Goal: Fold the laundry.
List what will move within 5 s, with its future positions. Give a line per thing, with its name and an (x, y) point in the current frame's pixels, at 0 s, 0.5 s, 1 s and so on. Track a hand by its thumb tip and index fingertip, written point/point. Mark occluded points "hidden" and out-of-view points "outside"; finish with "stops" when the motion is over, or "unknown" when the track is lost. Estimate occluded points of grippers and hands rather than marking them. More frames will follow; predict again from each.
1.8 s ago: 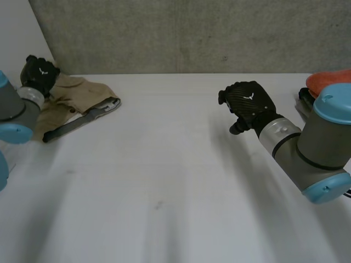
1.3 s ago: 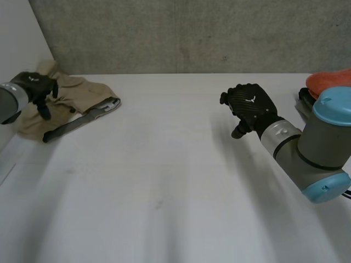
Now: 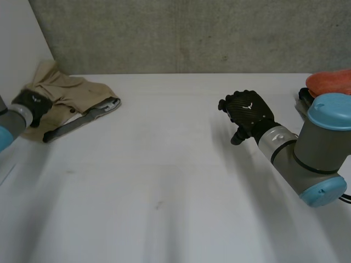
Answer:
khaki shorts: (65, 102) (65, 101) (65, 99) (66, 97) (102, 103) (127, 132) (124, 131) (127, 132) (139, 128) (135, 135) (137, 147)
left black-gloved robot hand: (35, 126)/(48, 112) (38, 124)/(51, 109) (41, 121)/(54, 107) (44, 119)/(57, 105) (123, 88)/(133, 61) (127, 129)/(136, 86) (53, 150)/(60, 106) (75, 167)/(82, 126) (96, 149)/(101, 120) (98, 120)/(100, 104) (90, 127)/(96, 107)
right black-gloved robot hand: (234, 142)/(220, 109) (235, 143)/(221, 110) (235, 144)/(222, 110) (236, 144)/(223, 111) (252, 134)/(241, 96) (237, 142)/(225, 106) (190, 160)/(175, 136) (180, 138)/(171, 122) (187, 107)/(180, 90) (207, 110)/(198, 93) (213, 117)/(205, 100)

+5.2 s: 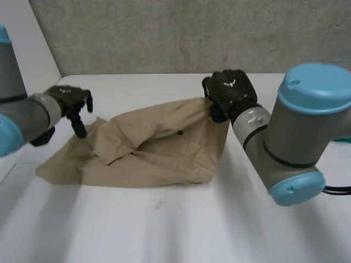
khaki shorts: (143, 148) (151, 141) (164, 141) (163, 140) (155, 104) (159, 72) (167, 141) (173, 172) (167, 141) stops
left black-gloved robot hand: (82, 136)/(90, 111) (105, 163)/(116, 133) (123, 162)/(131, 140) (107, 140)/(113, 124) (66, 110)/(73, 92) outside (80, 160)/(91, 146) (85, 187)/(99, 172) (92, 113)/(99, 100) (96, 112)/(104, 98) (89, 113)/(99, 96)
right black-gloved robot hand: (215, 116)/(207, 99) (195, 94)/(187, 76) (203, 87)/(195, 68) (219, 91)/(209, 73) (236, 104)/(224, 89) outside (254, 166)/(236, 148) (277, 195)/(253, 180) (255, 127)/(247, 108) (240, 122)/(231, 95) (235, 133)/(227, 120)

